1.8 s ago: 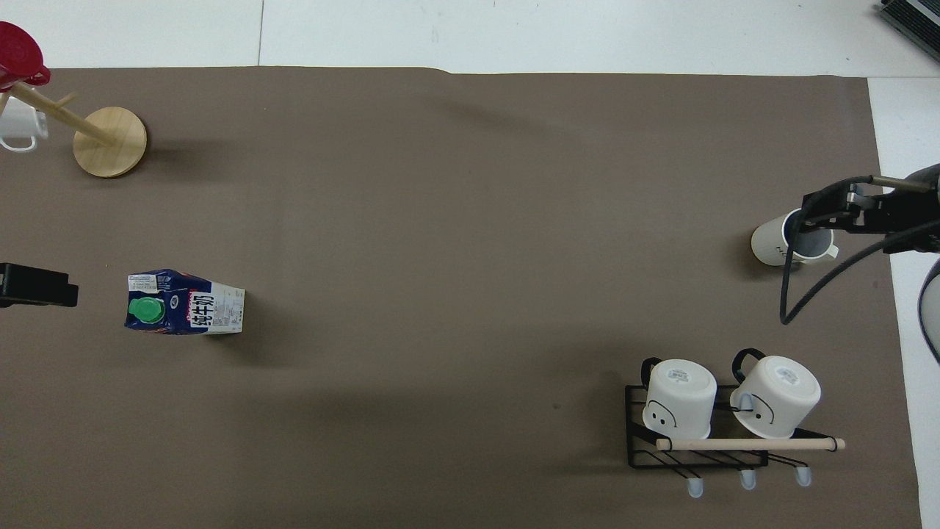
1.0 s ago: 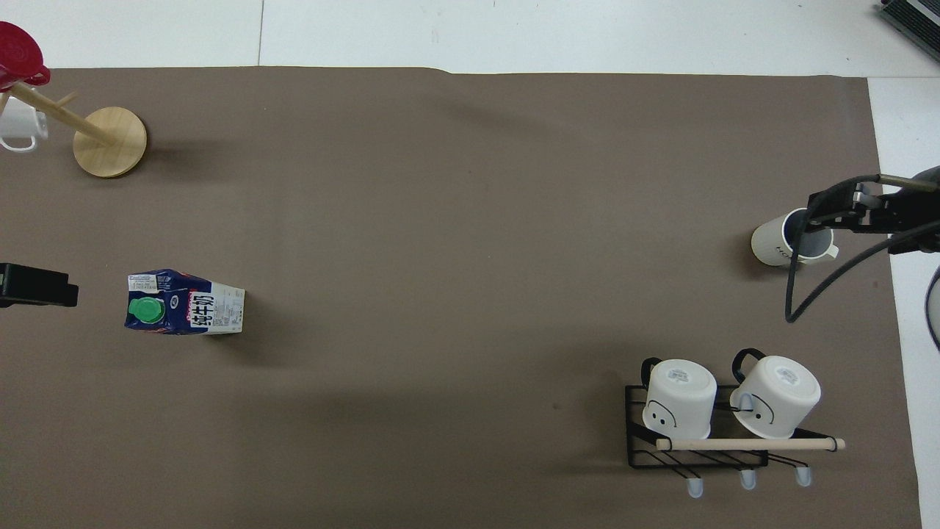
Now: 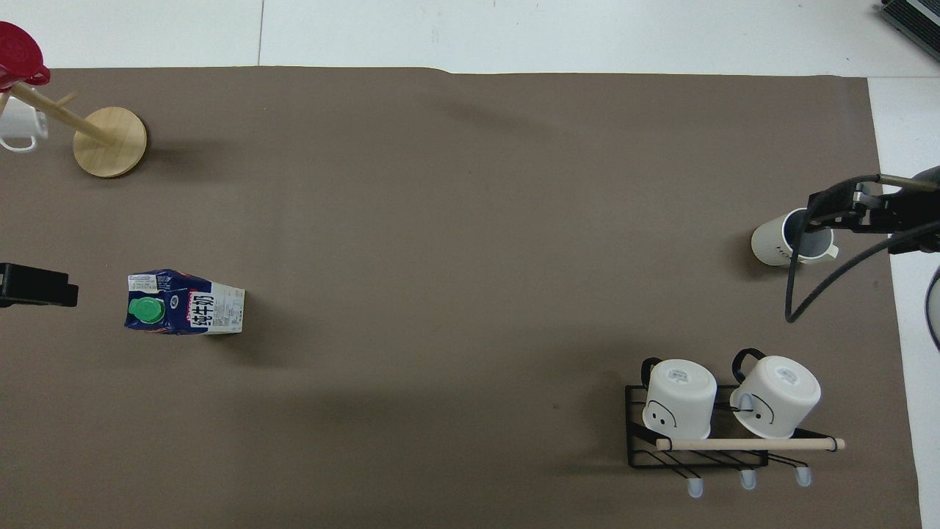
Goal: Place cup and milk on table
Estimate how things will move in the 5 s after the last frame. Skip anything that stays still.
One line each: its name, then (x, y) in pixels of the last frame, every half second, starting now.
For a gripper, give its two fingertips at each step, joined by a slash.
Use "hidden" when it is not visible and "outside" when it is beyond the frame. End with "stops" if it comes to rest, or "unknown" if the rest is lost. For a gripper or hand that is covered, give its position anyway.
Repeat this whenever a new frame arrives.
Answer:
robot's right gripper: (892, 242)/(813, 224) (892, 242)/(813, 224) (892, 242)/(813, 224) (892, 242)/(813, 224) (892, 242)/(813, 224) (892, 242)/(813, 224) (892, 242)/(813, 224) (896, 243)/(816, 224) (906, 239)/(827, 219) (896, 219)/(823, 203) (851, 232)/(791, 221)

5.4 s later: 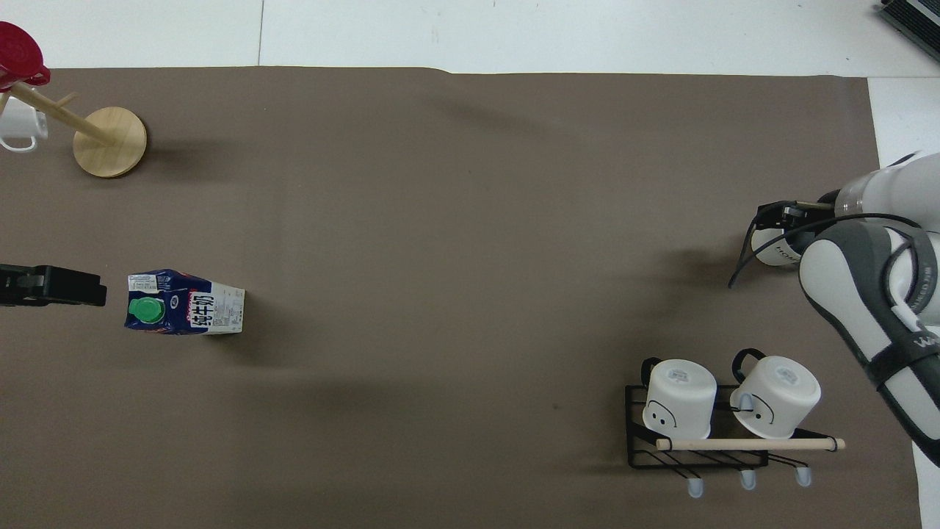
white cup with grey interior: (793, 238) (788, 236) (779, 229) (741, 216) (630, 222) hidden hidden hidden hidden hidden hidden
blue milk carton: (184, 303) (184, 303) (184, 303) (184, 303) (183, 303) (180, 299) (172, 296) (158, 286) (179, 282) (208, 281) (245, 286)
robot's left gripper: (95, 295)/(11, 296) (145, 293)/(71, 292) (170, 296)/(101, 289) (182, 298)/(117, 291) (184, 299)/(125, 291) (173, 298)/(142, 293) (162, 295)/(134, 291) (142, 285)/(113, 282) (173, 277)/(142, 276) (196, 277)/(165, 278) (233, 283)/(202, 284)
robot's right gripper: (816, 236)/(761, 226) (794, 237)/(754, 230) (770, 221)/(768, 220) (731, 207)/(729, 207) (614, 222)/(611, 221) (508, 251)/(505, 250) (456, 272)/(454, 271) (418, 281)/(416, 281) (400, 298)/(397, 298) (417, 285)/(382, 284) (522, 235)/(457, 221)

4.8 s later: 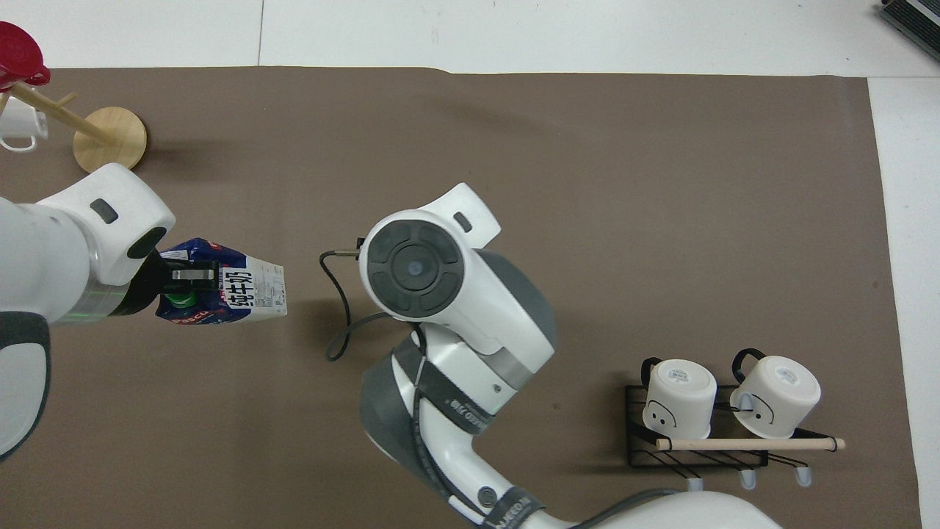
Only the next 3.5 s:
blue milk carton: (220, 282) (278, 291) (308, 290) (322, 296) stops
robot's left gripper: (211, 279)/(180, 280) (271, 288)/(241, 289) (310, 281)/(283, 282) (323, 291)/(297, 292) (334, 285)/(272, 289) (244, 266)/(168, 265) (134, 274)/(47, 271) (117, 278)/(25, 275)
robot's right gripper: (455, 258)/(393, 251) (634, 216)/(564, 198) (810, 224)/(732, 208) (832, 232)/(754, 220) (837, 227)/(758, 214) stops

